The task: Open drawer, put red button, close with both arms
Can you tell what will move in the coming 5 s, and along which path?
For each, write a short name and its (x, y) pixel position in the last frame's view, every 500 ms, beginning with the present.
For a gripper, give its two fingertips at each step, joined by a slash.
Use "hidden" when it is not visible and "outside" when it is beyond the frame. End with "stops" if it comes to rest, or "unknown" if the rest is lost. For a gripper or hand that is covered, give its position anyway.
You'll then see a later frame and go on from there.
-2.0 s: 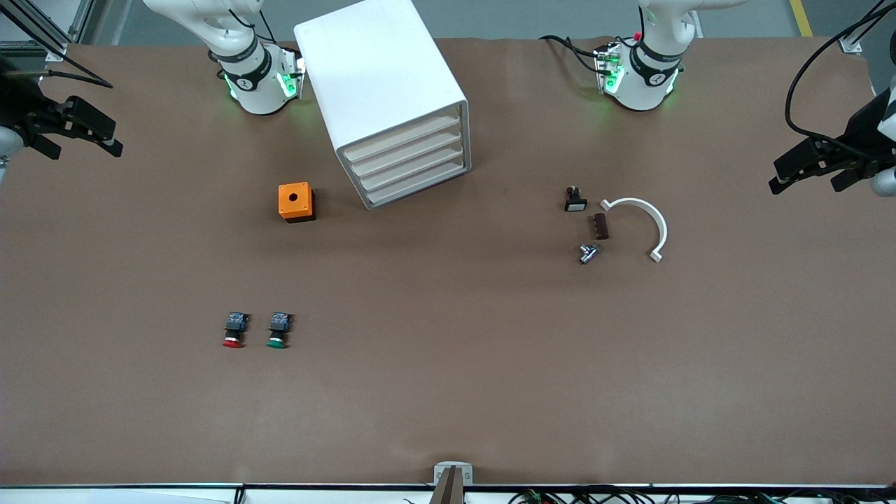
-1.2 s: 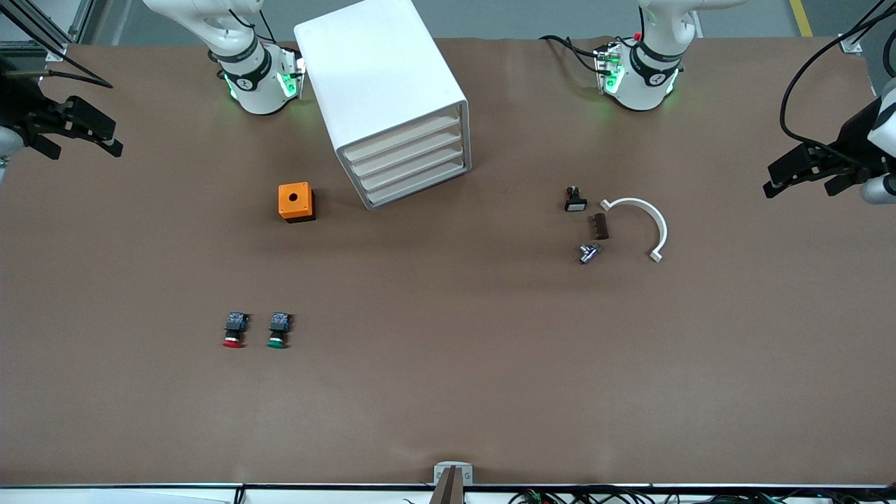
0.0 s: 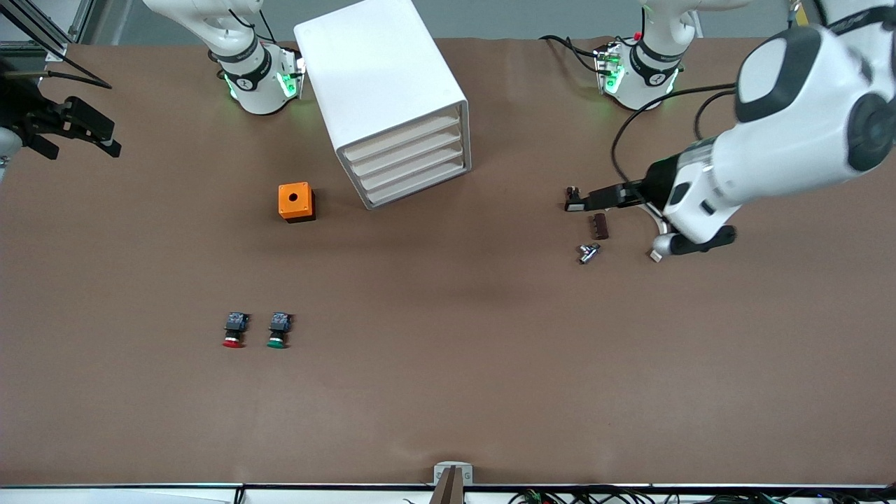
robot's left gripper: (584, 206)/(624, 199) (527, 217)/(562, 198) (479, 216)/(507, 181) (453, 208)/(470, 169) (457, 191)/(463, 157) (459, 179)/(460, 155) (449, 160)/(450, 141) (446, 151)/(446, 138) (442, 144)/(442, 132) (438, 134)/(438, 130) (438, 134)/(438, 131)

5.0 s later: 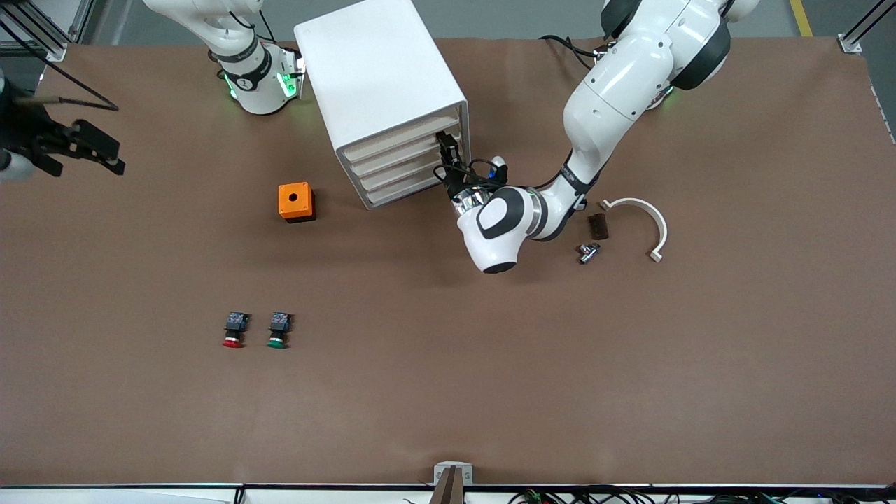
red push button: (235, 330) (235, 330) (235, 330) (235, 330) (235, 330) (235, 330) (235, 330) (232, 309) (269, 246) (364, 192) (390, 186)
white drawer: (388, 111) (393, 123) (404, 145) (415, 167) (418, 172) stops
robot's left gripper: (438, 134)/(438, 131) (443, 142)/(443, 140) (456, 165)/(456, 163) (468, 188)/(468, 185) (470, 200)/(470, 191) (464, 220)/(474, 192) (465, 244)/(485, 208) (476, 272)/(500, 239) (484, 293)/(510, 262) (474, 288)/(505, 262) (478, 297)/(512, 273)
robot's right gripper: (63, 171)/(120, 169) (126, 255)/(173, 254) (159, 303)/(202, 303) (192, 320)/(230, 322) (209, 325)/(244, 329) (217, 322)/(250, 328) (230, 319)/(246, 321) (217, 304)/(233, 308) (272, 223)/(288, 233) (383, 171)/(397, 183) (428, 162)/(440, 174)

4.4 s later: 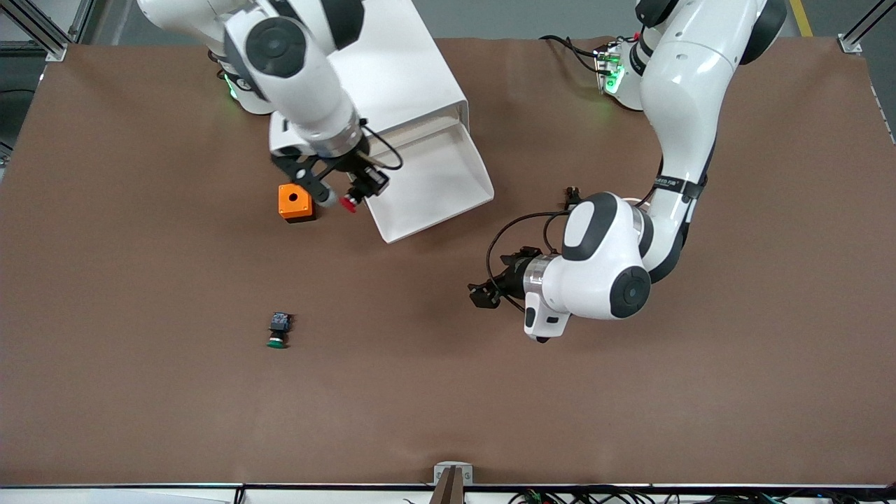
red push button: (357, 193) (384, 188) (410, 182) (437, 177) (439, 182) (440, 182) (440, 182) (440, 182) (440, 182) hidden hidden
white drawer: (419, 174) (419, 174) (419, 174) (419, 174) (419, 174) (419, 174) (419, 174) (419, 174) (419, 174) (410, 157) (402, 140)
robot's left gripper: (471, 288)/(501, 261) (476, 293)/(510, 270) (486, 302)/(521, 280) (479, 297)/(511, 274) (452, 270)/(485, 248) (445, 263)/(479, 241) (447, 262)/(480, 240) (440, 251)/(474, 231) (431, 235)/(465, 217) (419, 221)/(454, 205) (407, 201)/(442, 186)
robot's right gripper: (363, 178)/(378, 190) (422, 162)/(434, 174) (441, 161)/(452, 173) (443, 163)/(453, 176) (444, 169)/(455, 183) (427, 165)/(457, 188) (350, 182)/(392, 197) (224, 213)/(272, 218) (108, 214)/(160, 212) (84, 211)/(139, 209) (88, 212)/(143, 209)

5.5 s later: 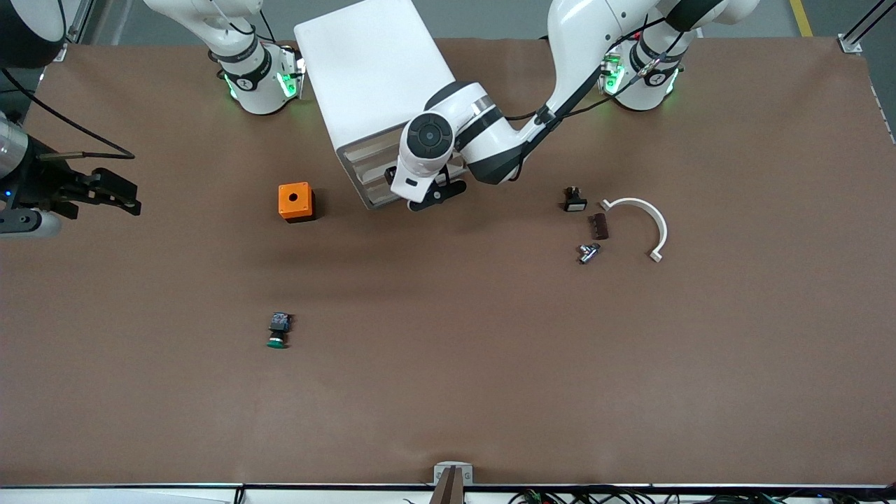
robot's left gripper: (398, 176)/(433, 162) (394, 170)/(428, 155) (393, 172)/(427, 156) (417, 202)/(451, 181) (477, 221)/(509, 193) (497, 238)/(527, 206) (539, 257)/(571, 228) (608, 238)/(653, 227) (675, 221)/(724, 216) (707, 213)/(757, 208) (716, 206)/(767, 201)
robot's right gripper: (79, 212)/(137, 209) (101, 202)/(159, 195) (90, 201)/(148, 196) (78, 194)/(137, 190) (72, 187)/(131, 183) (73, 181)/(132, 179) (80, 174)/(138, 170) (87, 174)/(145, 170) (96, 176)/(153, 173) (99, 177)/(155, 174) (107, 181)/(162, 178)

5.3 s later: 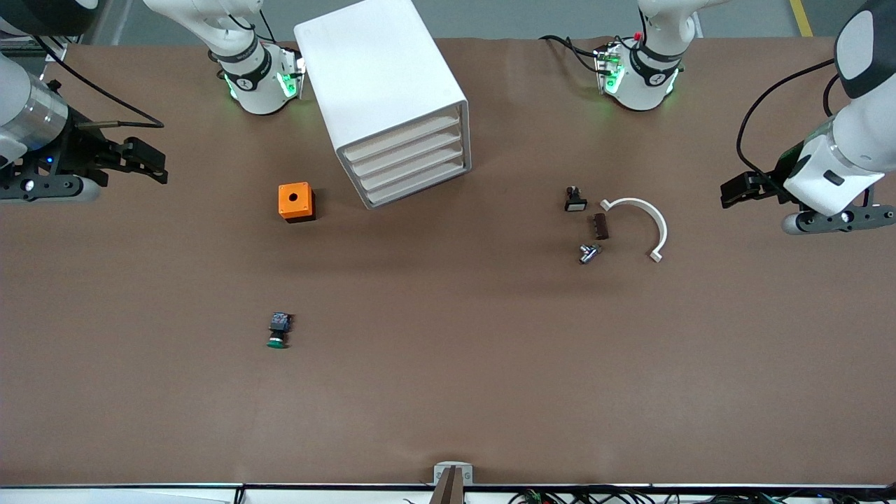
robot's left gripper: (725, 203)/(777, 199) (727, 206)/(779, 201) (732, 211)/(784, 205) (734, 213)/(786, 208) (741, 207)/(794, 202) (744, 205)/(797, 199) (745, 204)/(799, 198) (760, 198)/(815, 192) (775, 186)/(833, 179) (769, 179)/(826, 173) (764, 176)/(821, 170)

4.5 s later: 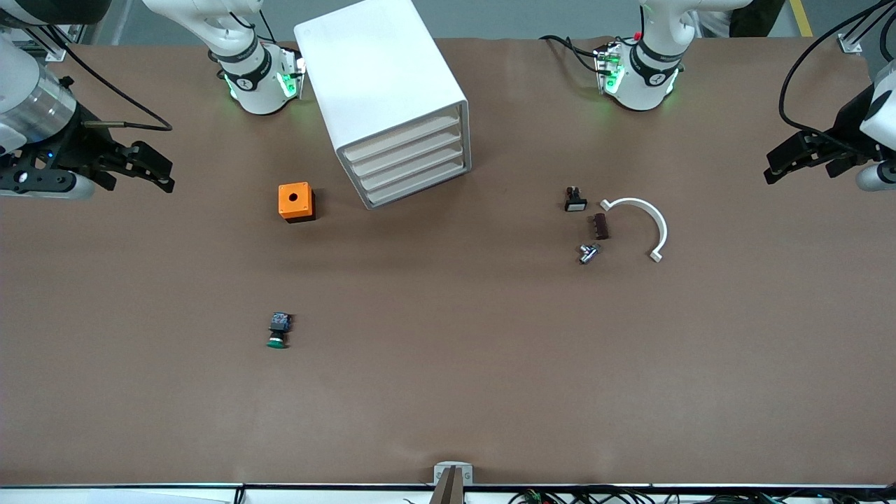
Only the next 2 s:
robot's left gripper: (769, 179)/(826, 173) (764, 176)/(821, 170) (768, 174)/(825, 168) (775, 193)/(833, 187) (779, 201)/(838, 195)

